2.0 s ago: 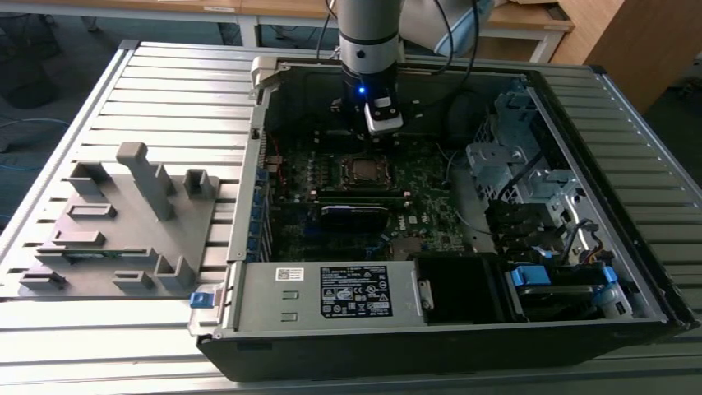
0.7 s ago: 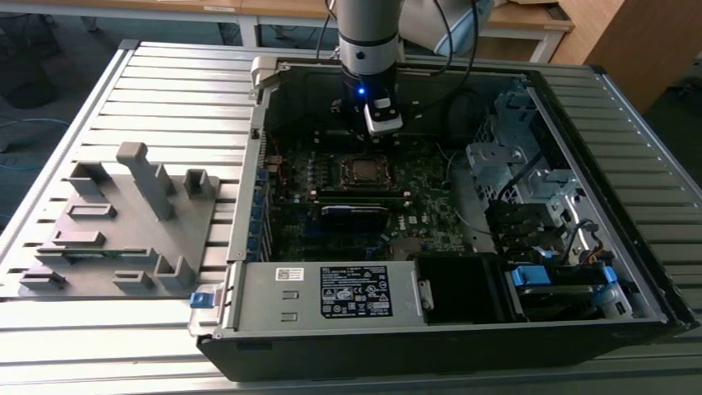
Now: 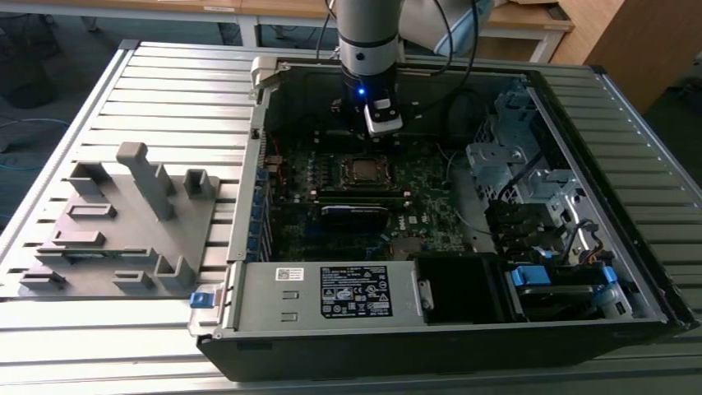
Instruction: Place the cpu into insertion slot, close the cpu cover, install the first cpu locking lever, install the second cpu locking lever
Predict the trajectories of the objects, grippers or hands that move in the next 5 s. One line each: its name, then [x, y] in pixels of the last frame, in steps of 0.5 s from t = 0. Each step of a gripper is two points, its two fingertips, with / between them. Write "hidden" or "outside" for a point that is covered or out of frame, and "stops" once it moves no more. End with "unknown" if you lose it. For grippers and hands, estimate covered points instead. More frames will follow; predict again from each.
gripper: [371, 147]/[371, 147] [371, 146]/[371, 146] [371, 145]/[371, 145] [371, 144]/[371, 144] [371, 144]/[371, 144] [371, 141]/[371, 141] [372, 138]/[372, 138] stops

